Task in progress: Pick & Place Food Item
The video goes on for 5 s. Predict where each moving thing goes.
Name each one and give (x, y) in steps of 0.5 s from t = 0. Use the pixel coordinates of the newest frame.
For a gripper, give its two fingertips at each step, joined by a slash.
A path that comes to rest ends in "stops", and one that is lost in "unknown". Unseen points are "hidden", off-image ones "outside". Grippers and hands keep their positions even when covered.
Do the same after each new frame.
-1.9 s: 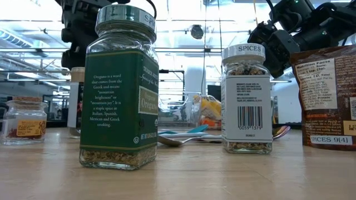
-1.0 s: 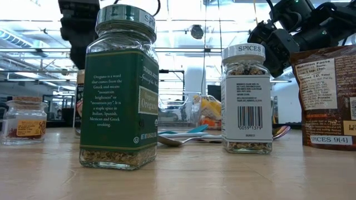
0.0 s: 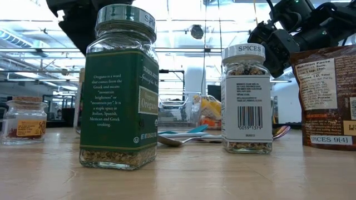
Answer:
spice jar with tan lid: (91, 103) (50, 118) (37, 118) (32, 118) (32, 118) (63, 80) (131, 37) (178, 24) (173, 57) (172, 63) (173, 62)
robot's left gripper: (105, 80)/(97, 73) (103, 85)/(94, 79) (56, 96)/(66, 97) (23, 112)/(38, 118) (22, 131)/(37, 135) (67, 102)/(73, 97) (160, 42)/(163, 26) (191, 29)/(195, 16) (183, 67)/(187, 59) stops
robot's right gripper: (237, 73)/(234, 82) (237, 73)/(235, 83) (237, 73)/(235, 83) (238, 73)/(235, 83) (238, 73)/(235, 83) (236, 70)/(233, 80) (230, 61)/(228, 73) (215, 36)/(212, 48) (202, 40)/(200, 54) (191, 43)/(187, 58) (191, 45)/(187, 57)

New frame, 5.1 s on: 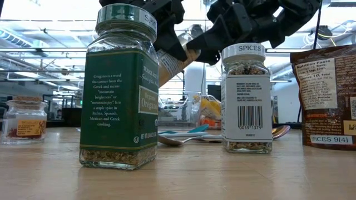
spice jar with tan lid: (173, 62) (178, 66) (199, 42) (206, 33) (212, 24) (217, 15) (218, 12) (219, 9) (219, 9) (217, 7) (216, 5)
robot's left gripper: (183, 70)/(186, 60) (182, 66)/(187, 50) (178, 30)/(180, 14) (174, 10)/outside (175, 9)/outside (175, 24)/outside (179, 22)/(187, 0) (186, 17)/outside (186, 18)/outside (191, 18)/outside (203, 5)/outside
robot's right gripper: (191, 45)/(187, 55) (195, 48)/(191, 57) (216, 26)/(213, 38) (233, 6)/(231, 19) (230, 11)/(228, 24) (230, 11)/(228, 24) (233, 3)/(230, 17) (233, 3)/(230, 17) (233, 2)/(230, 16) outside/(227, 12) outside/(227, 8)

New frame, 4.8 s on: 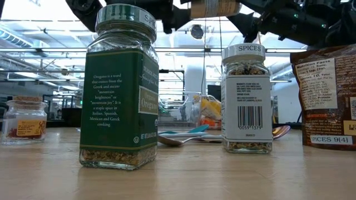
spice jar with tan lid: (216, 6) (216, 3) (216, 1) (185, 3) hidden hidden hidden hidden hidden hidden hidden
robot's left gripper: (203, 9)/outside (203, 1)/outside (204, 1)/outside outside (118, 44)/(128, 40) (103, 85)/(114, 82) (109, 89)/(119, 88) (122, 101)/(130, 99) (128, 106)/(136, 104) (129, 102)/(138, 101) (122, 71)/(131, 65)
robot's right gripper: outside/(225, 13) outside/(227, 8) outside/(227, 8) (228, 13)/(224, 33) (229, 20)/(226, 36) (228, 21)/(226, 38) (228, 22)/(226, 38) (228, 24)/(226, 40) stops

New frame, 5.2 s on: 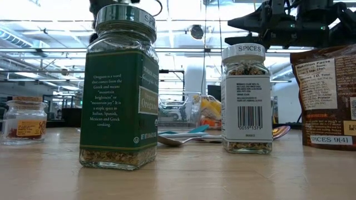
small corked glass jar: (25, 121) (25, 121) (25, 121) (25, 121) (25, 121) (43, 103) (87, 65) hidden hidden hidden hidden
robot's left gripper: (108, 63)/(116, 53) (45, 86)/(51, 73) (42, 92)/(51, 77) (28, 110)/(33, 97) (27, 116)/(29, 109) (38, 102)/(40, 97) (105, 45)/(106, 40) (109, 57)/(113, 54) (115, 81)/(119, 79) (107, 101)/(111, 100) (106, 115)/(111, 114)
robot's right gripper: (228, 25)/(226, 41) (228, 21)/(226, 38) (229, 18)/(226, 36) (229, 18)/(226, 36) (229, 18)/(226, 36) (229, 18)/(226, 36) (229, 18)/(226, 37) (229, 19)/(226, 37) stops

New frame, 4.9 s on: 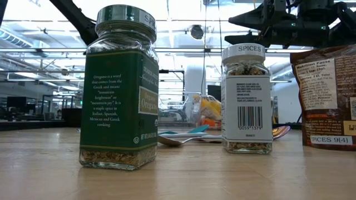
taco seasoning pouch: (332, 98) (332, 98) (332, 98) (332, 98) (332, 98) (332, 98) (332, 98) (332, 98) (329, 98) (310, 97) (289, 99)
robot's left gripper: (106, 114)/(111, 113) (107, 115)/(113, 114) (108, 105)/(120, 101) (130, 65)/(141, 56) (167, 36)/(171, 16) (181, 34)/(184, 12) (178, 37)/(185, 19) (178, 39)/(187, 21) (184, 47)/(195, 28) (187, 49)/(199, 31) (188, 49)/(199, 31)
robot's right gripper: (228, 22)/(226, 39) (228, 22)/(226, 39) (228, 22)/(226, 39) (228, 23)/(226, 39) (228, 23)/(226, 39) (252, 3)/(237, 26) (350, 62)/(320, 88) outside/(341, 103) outside/(347, 86) (312, 68)/(290, 83) (296, 79)/(277, 82)

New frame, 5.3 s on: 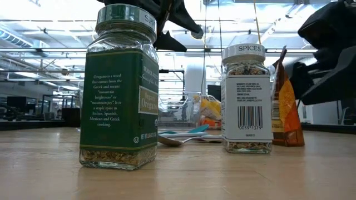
taco seasoning pouch: (284, 99) (304, 95) (305, 94) (304, 95) (278, 63) (246, 37) (225, 61) (218, 69) (217, 74) (216, 77) (216, 77)
robot's left gripper: (187, 50)/(199, 31) (187, 49)/(199, 31) (187, 50)/(199, 31) (187, 50)/(200, 31) (188, 50)/(200, 27) (191, 45)/(202, 25) (195, 37)/(205, 15) (195, 29)/(206, 11) (203, 63)/(216, 52) (203, 64)/(214, 56) (209, 60)/(211, 58)
robot's right gripper: (301, 88)/(272, 94) outside/(306, 94) (341, 97)/(289, 108) (326, 94)/(291, 101) (315, 84)/(310, 85) (240, 44)/(239, 44) (229, 70)/(228, 71) (222, 77)/(221, 78) (220, 82)/(220, 82) stops

